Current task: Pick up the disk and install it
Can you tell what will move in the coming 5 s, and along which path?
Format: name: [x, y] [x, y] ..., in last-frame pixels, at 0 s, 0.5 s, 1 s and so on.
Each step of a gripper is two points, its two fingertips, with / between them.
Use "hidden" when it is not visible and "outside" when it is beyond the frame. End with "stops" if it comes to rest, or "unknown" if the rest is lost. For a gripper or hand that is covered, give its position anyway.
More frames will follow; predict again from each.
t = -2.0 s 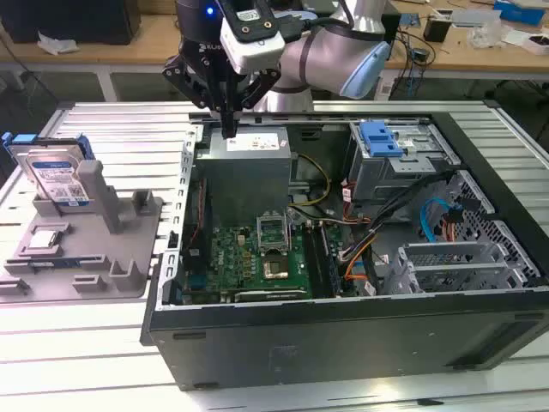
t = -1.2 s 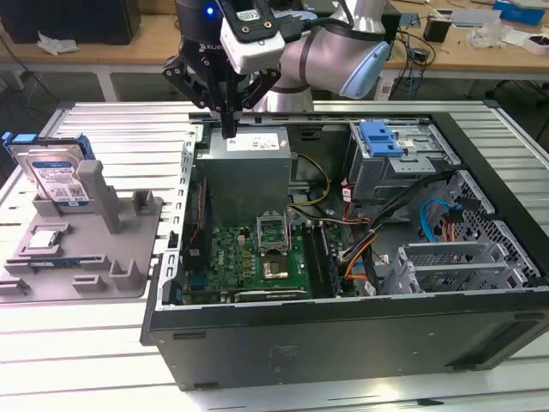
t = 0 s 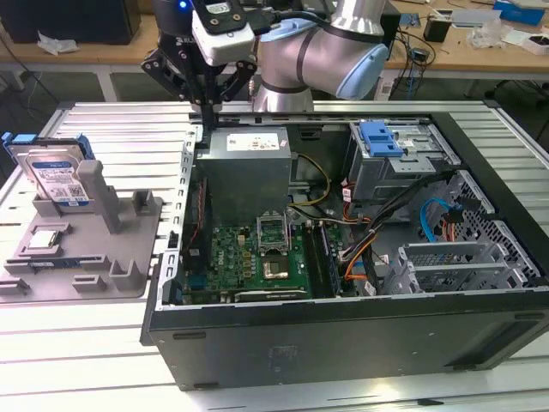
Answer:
gripper: [212, 128]/[212, 128] [200, 124]/[199, 123] [189, 119]/[189, 119] [174, 115]/[173, 115] [156, 112]/[156, 112] [135, 110]/[135, 110] [117, 108]/[116, 108] [94, 106]/[94, 106] [76, 104]/[76, 104] [58, 102]/[58, 102] [45, 101]/[44, 101]

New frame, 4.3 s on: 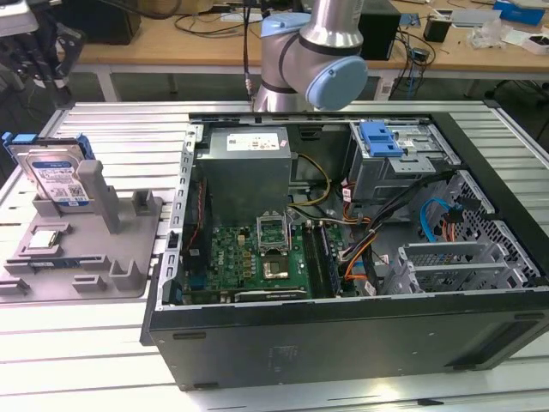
gripper: [64, 103]/[63, 103] [51, 102]/[50, 102] [35, 101]/[35, 101] [24, 100]/[24, 100] stops

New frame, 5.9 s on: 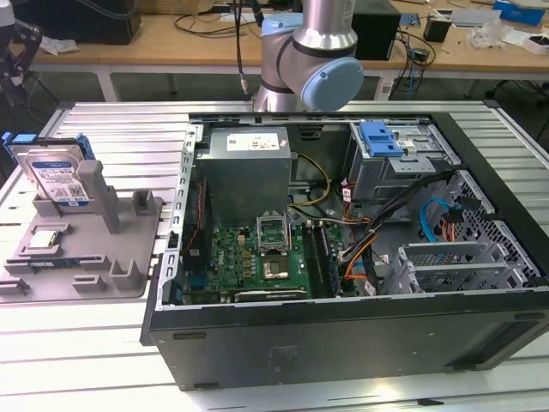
gripper: [20, 101]/[19, 101] [26, 101]/[10, 103] [28, 101]/[7, 105] [30, 100]/[3, 107] [29, 100]/[3, 108] [28, 100]/[4, 109] [28, 100]/[5, 110] stops

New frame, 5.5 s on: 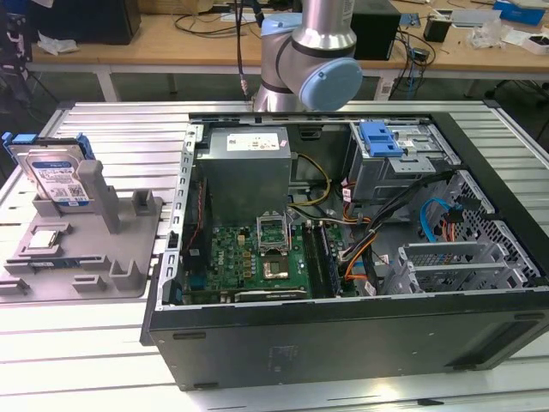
gripper: [25, 100]/[10, 112] [24, 101]/[12, 113] [22, 101]/[11, 113] [21, 101]/[10, 113] [21, 102]/[10, 114] [21, 104]/[10, 116] [21, 106]/[10, 118] [21, 108]/[10, 120] [22, 111]/[11, 123] [24, 114]/[13, 126] [26, 117]/[15, 130]

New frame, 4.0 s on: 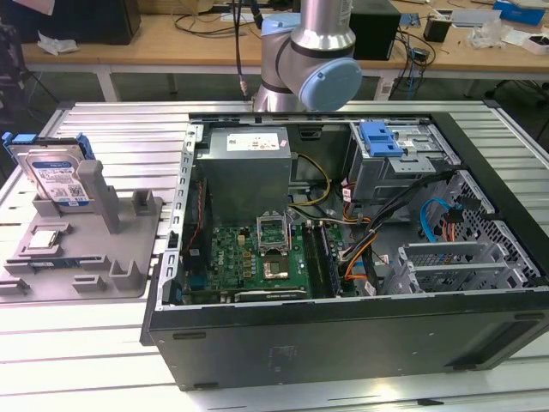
gripper: [22, 111]/[11, 123] [24, 114]/[13, 126] [26, 117]/[15, 130] [27, 120]/[17, 133] [29, 123]/[19, 136] [30, 125]/[20, 138] [31, 127]/[21, 140] [31, 129]/[21, 142] [31, 131]/[21, 144] stops

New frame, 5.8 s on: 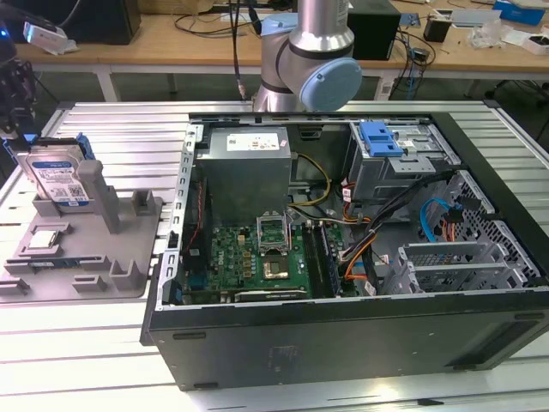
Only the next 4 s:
gripper: [34, 138]/[24, 151] [35, 140]/[25, 153] [36, 141]/[26, 155] [37, 143]/[27, 156] [38, 146]/[29, 159] [40, 148]/[31, 161] stops

